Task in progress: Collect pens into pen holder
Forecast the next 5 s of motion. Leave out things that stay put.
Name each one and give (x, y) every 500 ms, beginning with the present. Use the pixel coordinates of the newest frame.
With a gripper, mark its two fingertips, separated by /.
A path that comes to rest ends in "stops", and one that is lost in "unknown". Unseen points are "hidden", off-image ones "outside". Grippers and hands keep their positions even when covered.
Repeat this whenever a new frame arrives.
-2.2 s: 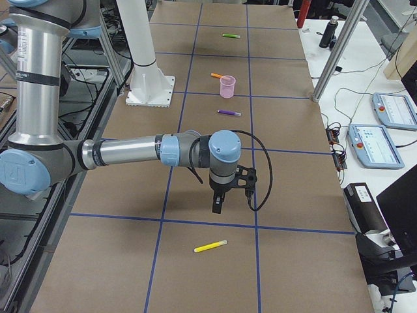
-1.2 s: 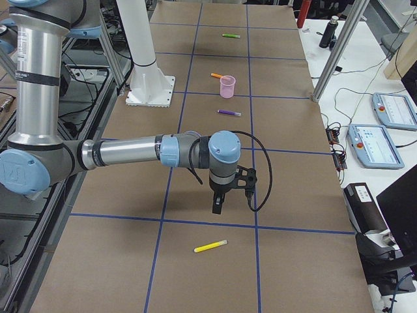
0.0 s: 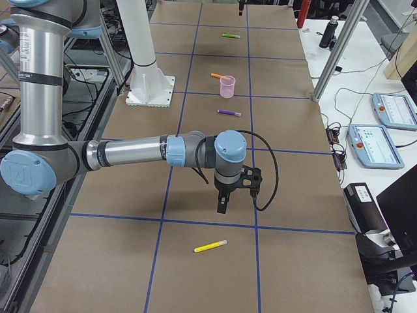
green pen: (231, 36) (231, 36) (231, 36) (231, 36) (231, 36) (231, 36) (231, 36) (232, 34) (234, 32) (236, 29) (243, 28)
robot's left gripper: (241, 12)/(239, 17) (240, 21)/(239, 27) (240, 26)/(238, 32) (239, 28)/(237, 34) (237, 32)/(235, 39) (235, 36)/(233, 41) (234, 38)/(233, 41) (234, 39)/(233, 40) (234, 38)/(234, 39) (240, 31)/(239, 32) (249, 28)/(248, 28)
robot's right gripper: (226, 187)/(222, 209) (226, 186)/(222, 209) (226, 183)/(223, 206) (226, 182)/(223, 205) (226, 181)/(223, 203) (226, 180)/(224, 202) (226, 180)/(224, 202) (226, 180)/(224, 202) (227, 180)/(224, 202) (234, 180)/(233, 202) (240, 195)/(242, 217)

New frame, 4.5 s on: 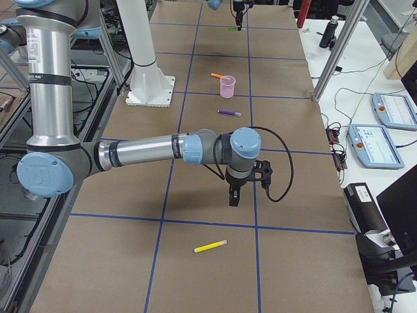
green pen: (236, 29) (243, 28) (249, 26) (254, 27) (254, 30) (253, 34) (252, 38) (251, 42) (250, 43) (248, 47) (245, 54)
yellow pen: (210, 246) (210, 246) (210, 246) (210, 246) (210, 246) (210, 246) (210, 246) (210, 246) (210, 246) (216, 239) (224, 225)
robot's left gripper: (239, 31)/(239, 32) (248, 28)/(248, 28) (256, 27)/(255, 27) (259, 28)/(258, 28) (259, 32)/(258, 32) (257, 38)/(257, 39) (256, 42)/(255, 43) (256, 42)/(255, 43) (255, 43)/(255, 44) (255, 44)/(255, 45) (251, 54)/(250, 55)
robot's right gripper: (233, 180)/(232, 202) (240, 194)/(242, 216) (231, 216)/(237, 238) (225, 226)/(233, 247) (221, 231)/(227, 250) (219, 232)/(225, 251) (217, 237)/(221, 249) (217, 238)/(220, 249) (218, 242)/(219, 246) (221, 233)/(222, 236) (232, 217)/(234, 221)

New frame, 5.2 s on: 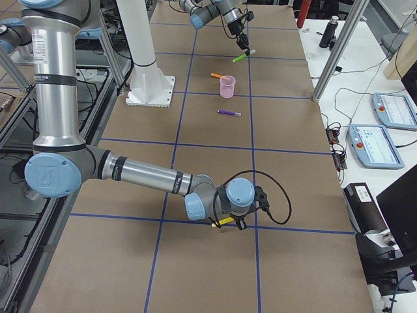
green pen: (244, 56) (241, 62) (238, 68) (235, 74) (231, 80) (228, 85) hidden hidden hidden hidden hidden
yellow pen: (227, 220) (230, 216) (232, 211) (235, 207) (238, 203) (242, 197) (251, 170) (257, 141) (261, 114) (258, 106) (254, 99)
robot's left gripper: (249, 55)/(248, 56) (242, 68)/(242, 69) (241, 71)/(241, 72) (239, 73)/(238, 74) (238, 77)/(237, 78) (238, 73)/(234, 77) (236, 69)/(231, 74) (237, 57)/(233, 62) (235, 56)/(231, 62) (232, 65)/(227, 71) (230, 70)/(225, 76)
robot's right gripper: (235, 215)/(236, 218) (239, 208)/(240, 211) (241, 204)/(242, 207) (242, 200)/(244, 204) (245, 199)/(246, 202) (250, 192)/(251, 195) (263, 160)/(264, 163) (268, 131)/(269, 134) (267, 107)/(269, 110) (264, 95)/(265, 98) (260, 89)/(261, 92)

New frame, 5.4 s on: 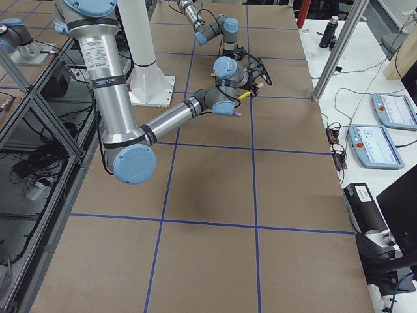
yellow pen: (251, 92) (249, 90) (248, 87) (248, 87) (248, 87) (249, 83) (249, 79) (246, 75) (242, 71) (238, 70) (233, 77)
orange pen: (220, 77) (220, 77) (220, 77) (220, 77) (220, 77) hidden hidden hidden hidden (242, 53) (242, 53)
robot's left gripper: (228, 73)/(224, 78) (226, 75)/(222, 80) (224, 77)/(220, 81) (223, 78)/(220, 81) (223, 79)/(220, 82) (223, 79)/(222, 80) (229, 73)/(228, 74) (240, 60)/(239, 61) (244, 55)/(243, 56) stops
robot's right gripper: (256, 86)/(257, 89) (254, 84)/(255, 86) (253, 82)/(254, 85) (253, 82)/(254, 84) (253, 82)/(254, 85) (253, 82)/(254, 85) (254, 76)/(255, 79) (251, 62)/(253, 64) (243, 58)/(244, 60) (240, 66)/(241, 68) (236, 71)/(237, 73)

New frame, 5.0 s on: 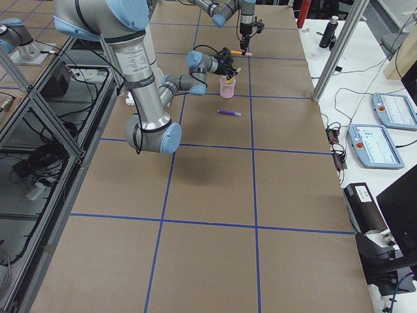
yellow pen: (233, 77) (230, 82) (228, 85) (228, 86) hidden hidden hidden hidden hidden hidden hidden
orange pen: (242, 53) (242, 53) (242, 51) (244, 47) (244, 49) (243, 53) (242, 57) (240, 62) (237, 67) (234, 72) (232, 76)
robot's left gripper: (244, 56)/(243, 57) (244, 56)/(243, 57) (244, 55)/(243, 56) (246, 49)/(245, 50) (252, 40)/(251, 40) (248, 52)/(248, 52) (244, 58)/(244, 59) (245, 62)/(244, 62) (242, 64)/(241, 65) (238, 70)/(238, 71) (238, 73)/(238, 74)
robot's right gripper: (236, 71)/(237, 73) (233, 66)/(237, 73) (232, 58)/(238, 71) (239, 64)/(244, 78) (245, 83)/(245, 98) (244, 94)/(241, 107) (241, 101)/(237, 114) (241, 102)/(237, 114) stops

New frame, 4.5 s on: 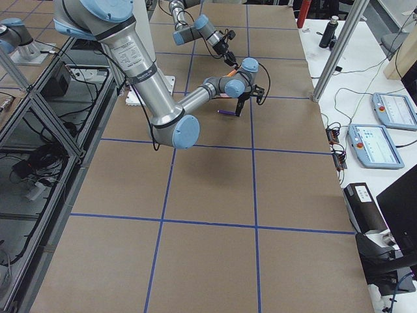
orange pen: (235, 72) (232, 76) (229, 80) hidden hidden hidden hidden hidden hidden (227, 87) (227, 87)
purple pen: (229, 113) (229, 113) (229, 113) (229, 113) (229, 113) (229, 112) (229, 112) (232, 106) (235, 98) (238, 90) (244, 69)
robot's left gripper: (238, 70)/(238, 71) (238, 73)/(238, 74) (238, 73)/(237, 74) (237, 69)/(235, 73) (237, 67)/(234, 72) (237, 67)/(235, 71) (237, 66)/(235, 70) (237, 66)/(235, 69) (240, 58)/(237, 61) (243, 45)/(241, 48) (244, 40)/(241, 44)
robot's right gripper: (241, 105)/(237, 116) (240, 105)/(236, 116) (239, 106)/(236, 116) (238, 109)/(236, 116) (237, 111)/(235, 118) (236, 111)/(234, 117) (236, 112)/(234, 116) (235, 111)/(235, 113) (239, 105)/(239, 108) (244, 91)/(243, 93) (250, 68)/(250, 70)

